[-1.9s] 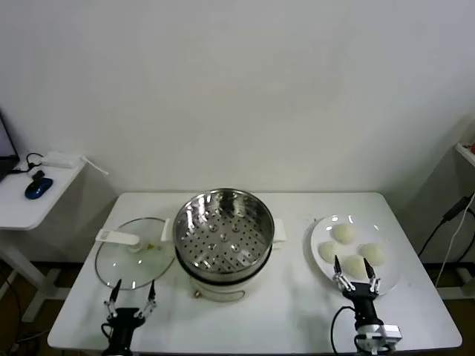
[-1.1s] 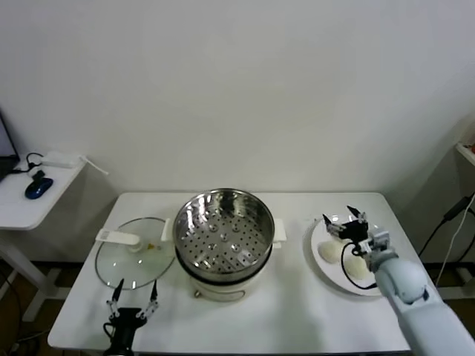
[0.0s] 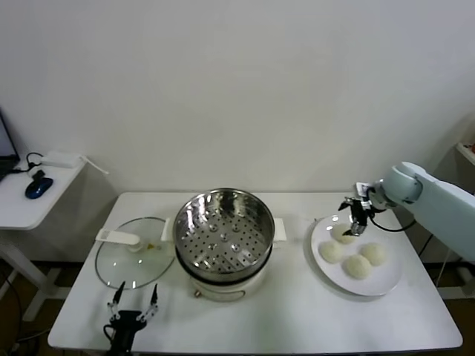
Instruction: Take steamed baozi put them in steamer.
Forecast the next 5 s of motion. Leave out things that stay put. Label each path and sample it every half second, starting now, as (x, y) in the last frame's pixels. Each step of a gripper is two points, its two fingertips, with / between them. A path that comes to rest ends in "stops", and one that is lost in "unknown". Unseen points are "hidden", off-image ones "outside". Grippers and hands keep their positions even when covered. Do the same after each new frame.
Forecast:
white baozi: (344, 233) (343, 233) (343, 233) (342, 233) (342, 231) (338, 216) (309, 181) (250, 182) (228, 203) (226, 213) (223, 216)
robot's right gripper: (342, 211)/(346, 235) (345, 217)/(352, 239) (345, 219)/(352, 241) (344, 220)/(350, 241) (345, 221)/(350, 237) (339, 204)/(346, 219) (288, 168)/(301, 182) (233, 179)/(252, 190) (218, 200)/(238, 206) (217, 208)/(237, 213) (213, 204)/(239, 212)

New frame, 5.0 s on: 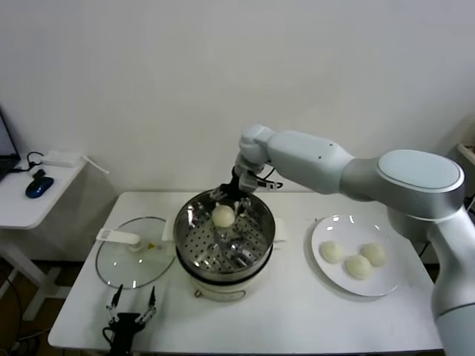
white baozi: (331, 251) (331, 251) (331, 251) (331, 251) (330, 251) (329, 250) (315, 229) (284, 202) (225, 206) (209, 228) (206, 234)
robot's left gripper: (122, 281)/(153, 282) (122, 282)/(153, 283) (122, 283)/(153, 284) (121, 286)/(153, 288) (122, 289)/(153, 291) (121, 289)/(152, 291) (123, 288)/(154, 290) (130, 286)/(161, 290) stops
robot's right gripper: (213, 204)/(239, 212) (247, 179)/(268, 197) (301, 197)/(311, 222) (330, 227)/(338, 252) (332, 235)/(338, 260) (331, 239)/(335, 257) (323, 219)/(328, 237) (275, 182)/(279, 202) (220, 198)/(223, 218) (209, 218)/(211, 237) (207, 216)/(209, 241)

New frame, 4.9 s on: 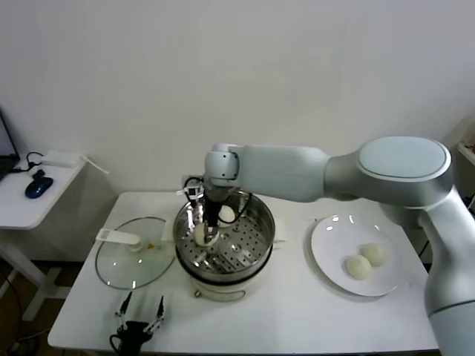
white baozi: (358, 266) (358, 266) (358, 266) (358, 266) (358, 266) (357, 260) (323, 215) (263, 216) (243, 230) (233, 244) (226, 256)
robot's right gripper: (206, 220)/(208, 241) (234, 193)/(240, 219) (318, 202)/(331, 226) (355, 236)/(368, 261) (355, 254)/(367, 279) (355, 252)/(363, 271) (318, 203)/(328, 222) (246, 204)/(266, 222) (227, 236)/(250, 247) (218, 246)/(241, 255) (210, 246)/(238, 255)

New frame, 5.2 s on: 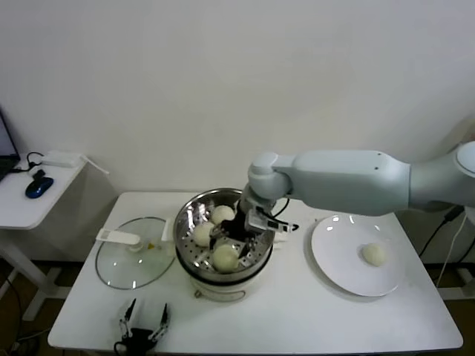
white baozi: (373, 254) (373, 254) (373, 254) (373, 254) (373, 253) (373, 252) (369, 243) (336, 210) (290, 198) (258, 214) (252, 232)
robot's right gripper: (211, 245)/(240, 254) (259, 208)/(286, 225) (325, 206)/(343, 230) (364, 226)/(378, 250) (373, 235)/(386, 259) (372, 239)/(382, 259) (371, 233)/(379, 251) (341, 198)/(349, 216) (290, 181)/(297, 201) (260, 200)/(264, 220) (254, 220)/(258, 239)

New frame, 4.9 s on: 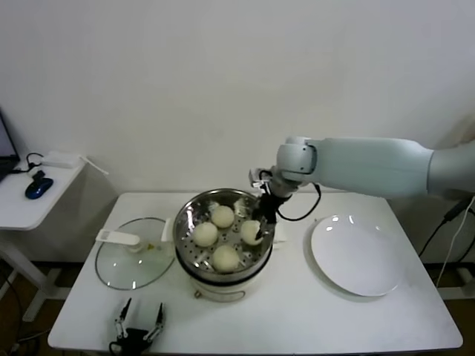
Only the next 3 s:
robot's right gripper: (255, 218)/(259, 237) (253, 210)/(257, 236) (263, 179)/(261, 206) (275, 167)/(261, 192) (302, 169)/(276, 187) (332, 241)/(302, 247) (338, 281)/(307, 283)

